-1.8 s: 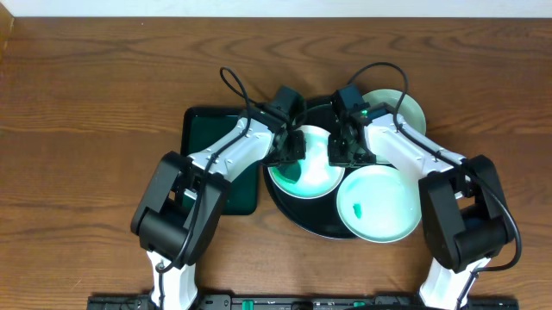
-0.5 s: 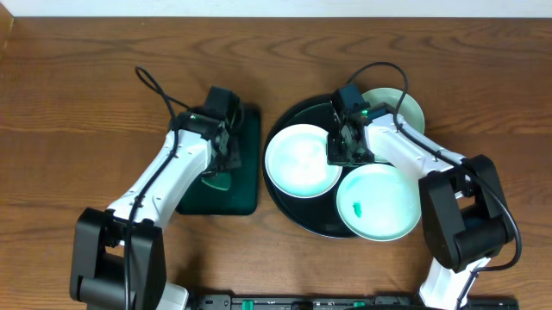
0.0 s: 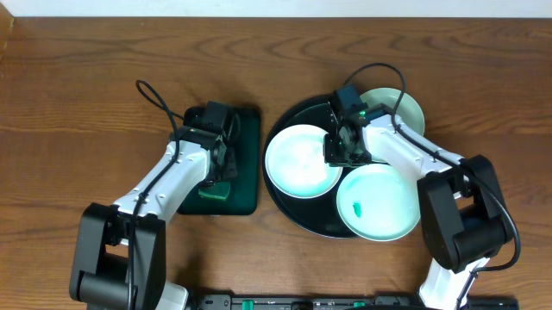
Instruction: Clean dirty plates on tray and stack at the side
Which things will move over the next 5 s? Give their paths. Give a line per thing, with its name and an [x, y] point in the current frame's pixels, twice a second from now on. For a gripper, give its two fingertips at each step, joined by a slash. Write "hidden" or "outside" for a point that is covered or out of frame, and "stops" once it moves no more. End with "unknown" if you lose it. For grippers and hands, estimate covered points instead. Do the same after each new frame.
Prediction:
white plate: [304, 161] [301, 161] [301, 161] [301, 161] [306, 150] [284, 139] [262, 128] [239, 118] [222, 110] [216, 96] [215, 88]
robot's left gripper: [209, 173]/[224, 171] [175, 151]/[201, 143] [149, 162]/[180, 146] stops
robot's right gripper: [331, 161]/[340, 161] [337, 161]/[337, 161] [337, 161]/[337, 161] [337, 161]/[337, 161] [343, 149]/[343, 149] [349, 140]/[349, 140] [303, 123]/[303, 123] [281, 114]/[281, 114] [261, 100]/[261, 100] [244, 84]/[244, 84] [238, 80]/[238, 80]

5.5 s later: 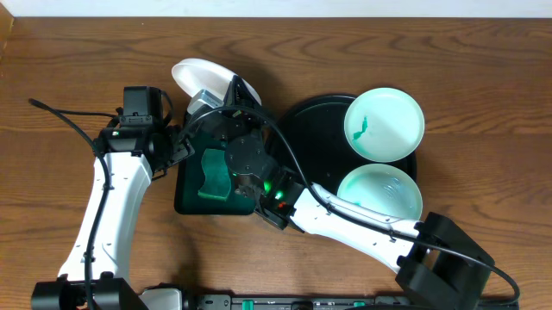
white plate: [216, 89] [217, 91] [224, 101] [231, 102] [235, 109] [342, 102] [449, 95] [463, 124] [473, 148] stops
robot's right gripper: [238, 80]/[238, 80] [238, 80]/[238, 80] [244, 93]/[244, 93] [262, 94]/[262, 94] [278, 96]/[278, 96] [377, 82]/[377, 82] [492, 118]/[492, 118] [520, 160]/[520, 160] [503, 173]/[504, 174] [470, 154]/[481, 165] [412, 140]/[441, 147]

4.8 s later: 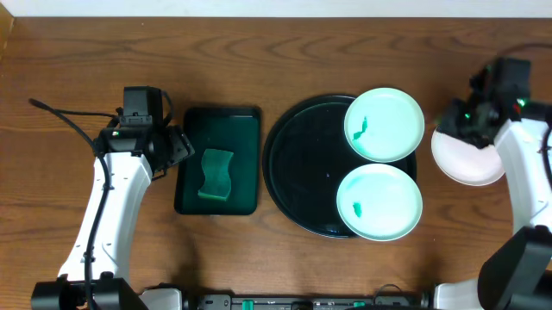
mint plate with small stain: [379, 202] [379, 202] [375, 201] [358, 193] [321, 177] [317, 173] [318, 173] [319, 173] stops
robot's right gripper: [435, 121]/[453, 128] [410, 173]/[441, 182] [415, 200]/[431, 205] [401, 205]/[401, 205] [353, 184]/[353, 184] [353, 177]/[359, 180] [353, 164]/[364, 165] [357, 173]/[364, 173] [360, 167]/[360, 167] [358, 169]/[364, 169] [359, 172]/[364, 172]

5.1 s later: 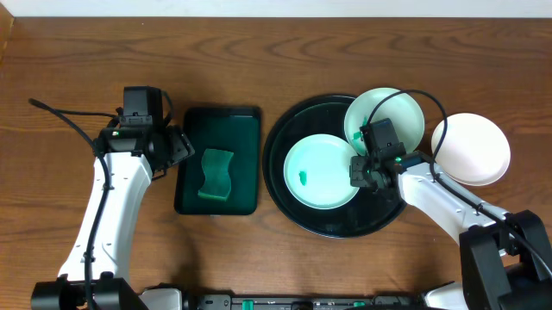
robot's left gripper: [148, 162]/[181, 146] [148, 162]/[181, 146] [148, 162]/[181, 146] [148, 162]/[181, 146] [148, 162]/[181, 146] [148, 162]/[181, 146] [160, 173]/[191, 157] [189, 173]/[219, 163] [197, 171]/[223, 164] [203, 175]/[223, 170] [206, 173]/[220, 170]

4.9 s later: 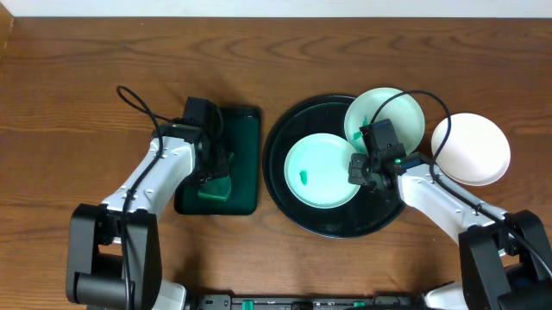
robot's left gripper: [206, 174]/[220, 170] [208, 173]/[221, 170] [210, 172]/[223, 171] [207, 170]/[225, 169] [206, 171]/[224, 169] [207, 173]/[224, 171] [209, 178]/[224, 176] [217, 177]/[219, 177] [211, 157]/[213, 156] stops

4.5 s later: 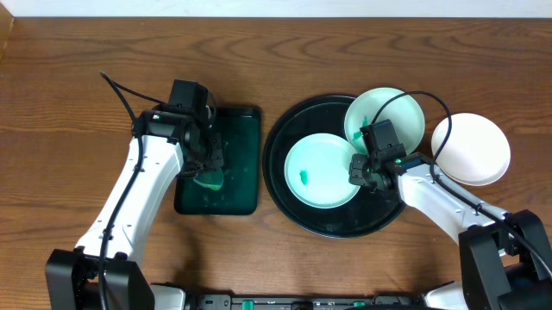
green sponge: [210, 170] [211, 166] [212, 163] [212, 161] [212, 157] [213, 141] [223, 131] [254, 146] [285, 161] [298, 167] [299, 167]
robot's left gripper: [209, 162]/[212, 162] [210, 159]/[212, 159] [211, 153]/[213, 153] [211, 153]/[213, 153] [211, 151]/[213, 151] [206, 137]/[208, 137] [230, 123]/[233, 122] [299, 151]/[301, 151] [297, 160]/[299, 160] [300, 163]/[302, 162] [304, 165]/[306, 165]

